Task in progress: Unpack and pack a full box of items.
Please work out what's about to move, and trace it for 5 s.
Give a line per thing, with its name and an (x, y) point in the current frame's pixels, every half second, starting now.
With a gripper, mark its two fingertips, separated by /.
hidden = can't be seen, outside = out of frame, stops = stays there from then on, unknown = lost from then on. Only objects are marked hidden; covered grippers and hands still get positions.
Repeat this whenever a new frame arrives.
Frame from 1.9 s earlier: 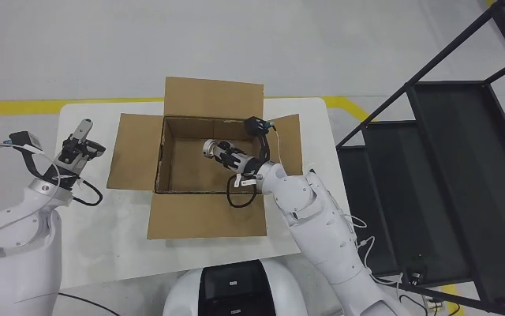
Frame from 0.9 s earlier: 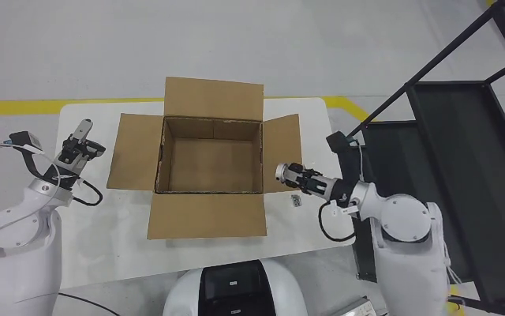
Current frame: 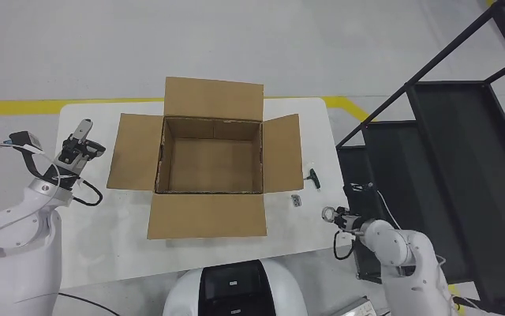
white tape roll: (329, 214) (321, 212) (317, 211) (313, 209) (313, 209) (313, 209) (313, 209) (318, 202) (330, 181) (305, 131) (236, 152)
robot's right gripper: (332, 214)/(333, 214) (325, 210)/(326, 210) (314, 206)/(330, 206) (317, 181)/(357, 189) (319, 203)/(351, 209) (317, 212)/(334, 215) (314, 211)/(326, 213) (313, 211)/(319, 212) (333, 182)/(334, 182) (309, 130)/(310, 130) (240, 151)/(241, 151)

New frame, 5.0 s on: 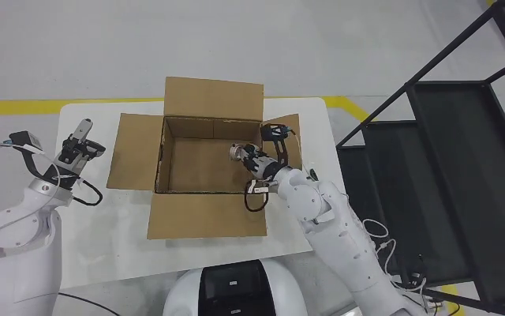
white tape roll: (236, 152) (214, 176) (182, 190) (176, 193) stops
small metal bracket: hidden hidden (296, 201) (296, 201) (296, 201) (296, 201) (296, 201) (296, 201) (296, 201) (299, 198) (313, 177)
robot's right gripper: (240, 151)/(241, 151) (226, 140)/(253, 142) (311, 135)/(344, 139) (299, 207)/(334, 202) (279, 215)/(313, 202) (282, 205)/(304, 199) (304, 193)/(304, 193) (293, 196)/(310, 194) (281, 202)/(317, 198) (293, 198)/(303, 197) (317, 174)/(320, 175)

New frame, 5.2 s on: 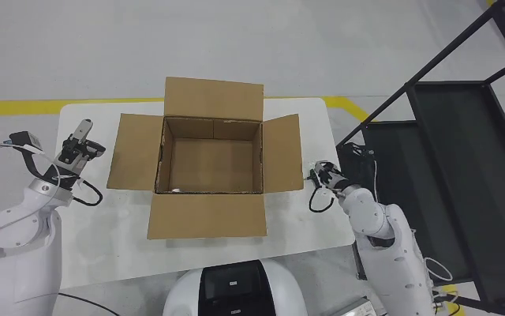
small metal bracket: (317, 167) (290, 131) (219, 167) (229, 179) (237, 189) stops
T-handle hex key: (300, 179) (300, 179) (300, 179) (300, 179) (300, 179) (300, 179) (300, 179) (300, 179) (299, 178) (318, 161) (319, 135)
robot's right gripper: (317, 165)/(319, 166) (290, 130)/(292, 130) (217, 165)/(220, 165) (220, 144)/(247, 143) (313, 129)/(348, 135) (310, 189)/(346, 183) (301, 192)/(335, 183) (300, 188)/(333, 181) (311, 180)/(315, 179) (327, 168)/(328, 168) (361, 132)/(362, 132)

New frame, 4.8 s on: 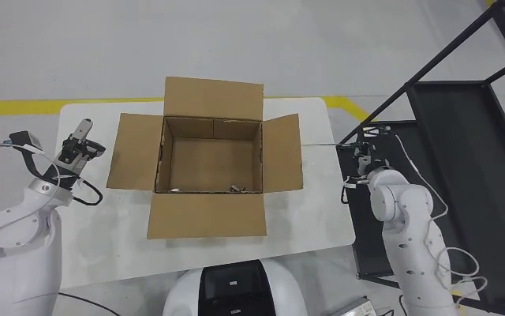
white tape roll: (176, 193) (176, 193) (176, 193) (176, 193) (176, 193) (176, 193) (180, 193) (191, 192) (205, 190) (217, 190) (223, 190)
T-handle hex key: (340, 145) (287, 122) (264, 139) (242, 156) (228, 167) stops
robot's left gripper: (99, 140)/(87, 121) (99, 140)/(87, 121) (99, 140)/(87, 121) (102, 143)/(93, 124) (88, 141)/(89, 132) (118, 143)/(114, 130) (128, 139)/(113, 123) (148, 130)/(121, 113) (187, 140)/(171, 123) (183, 148)/(179, 138) (163, 134)/(147, 123)
robot's right gripper: (357, 149)/(358, 149) (306, 124)/(307, 124) (232, 149)/(233, 149) (211, 156)/(237, 145) (239, 127)/(264, 137) (309, 117)/(321, 142) (290, 133)/(299, 158) (259, 139)/(269, 161) (229, 159)/(245, 178) (240, 148)/(254, 167) (265, 183)/(282, 200)

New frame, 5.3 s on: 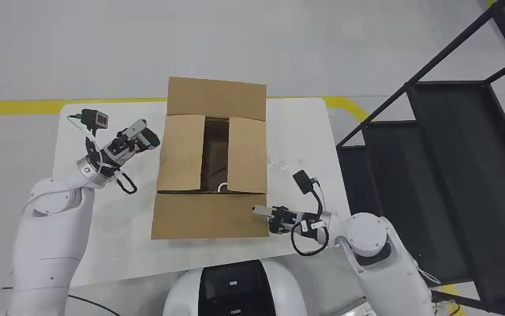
cardboard box: (213, 159) (211, 158) (205, 142) (201, 134) (200, 133) (200, 133) (200, 133) (200, 133) (202, 135) (204, 140) (206, 144)
robot's left gripper: (158, 133)/(142, 122) (155, 133)/(141, 124) (150, 131)/(136, 122) (148, 133)/(132, 127) (137, 131)/(117, 129) (118, 112)/(116, 105) (124, 105)/(125, 98) (127, 102)/(132, 94) (141, 96)/(145, 84) (143, 79)/(136, 68) (158, 89)/(143, 81)
robot's right gripper: (253, 208)/(271, 222) (246, 214)/(260, 232) (257, 163)/(256, 192) (235, 145)/(237, 170) (230, 135)/(239, 156) (222, 135)/(235, 154) (219, 134)/(233, 153) (217, 139)/(233, 157) (218, 138)/(234, 157) (219, 138)/(235, 157) (217, 142)/(233, 161)

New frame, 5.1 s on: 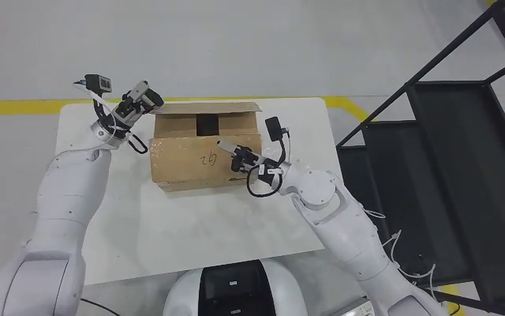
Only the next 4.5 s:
robot's left gripper: (160, 92)/(144, 84) (170, 112)/(153, 100) (181, 127)/(169, 115) (176, 132)/(174, 124) (167, 133)/(168, 126) (166, 129)/(164, 122) stops
robot's right gripper: (218, 142)/(235, 161) (226, 133)/(243, 154) (230, 125)/(248, 147) (235, 121)/(251, 143) (250, 114)/(264, 137) (275, 127)/(294, 145) (276, 181)/(303, 179) (276, 177)/(304, 172) (276, 173)/(308, 171) (277, 162)/(309, 164)

